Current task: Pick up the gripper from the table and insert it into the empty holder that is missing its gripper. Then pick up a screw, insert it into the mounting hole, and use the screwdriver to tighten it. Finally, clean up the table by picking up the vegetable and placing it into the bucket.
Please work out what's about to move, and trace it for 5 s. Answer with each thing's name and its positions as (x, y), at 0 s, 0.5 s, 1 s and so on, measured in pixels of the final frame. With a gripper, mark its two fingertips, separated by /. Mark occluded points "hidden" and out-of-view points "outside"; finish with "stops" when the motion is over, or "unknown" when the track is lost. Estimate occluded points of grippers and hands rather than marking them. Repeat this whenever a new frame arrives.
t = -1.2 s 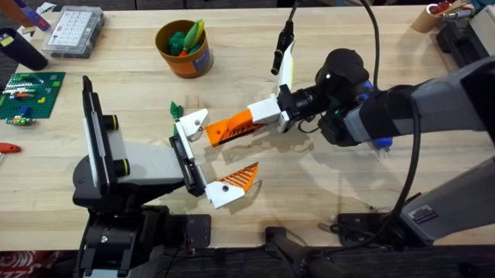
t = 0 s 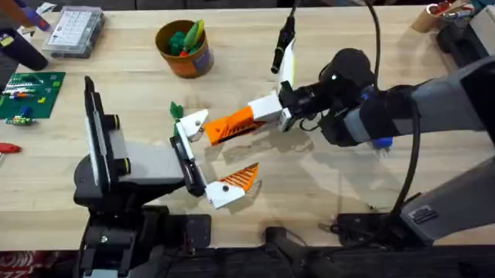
orange gripper finger: (227, 129) (227, 129) (227, 128) (227, 128) (225, 128) (223, 128) (220, 129) (219, 127) (214, 125) (210, 123) (210, 122)
left gripper: (208, 113)/(258, 162) (208, 113)/(258, 162) (208, 113)/(258, 162) (208, 113)/(258, 162) (208, 112)/(258, 162) (208, 112)/(258, 162) (208, 112)/(258, 161) (228, 118)/(258, 161) (237, 120)/(257, 159) (234, 118)/(257, 158) (233, 117)/(256, 157)
right gripper: (227, 127)/(231, 134) (227, 126)/(231, 134) (227, 126)/(231, 134) (227, 126)/(231, 134) (225, 126)/(229, 134) (222, 126)/(227, 134) (219, 126)/(224, 133) (217, 125)/(222, 132) (210, 123)/(215, 131) (205, 121)/(210, 129) (203, 119)/(209, 127)

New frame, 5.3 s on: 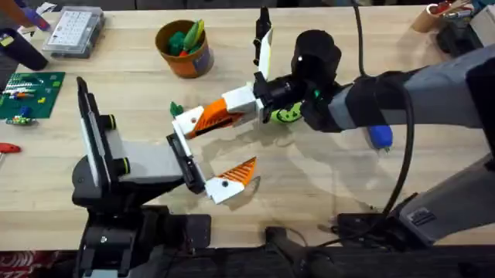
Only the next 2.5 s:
right gripper: (202, 118)/(208, 127) (202, 118)/(208, 127) (201, 116)/(211, 128) (196, 109)/(209, 124) (199, 96)/(213, 110) (209, 79)/(221, 92)

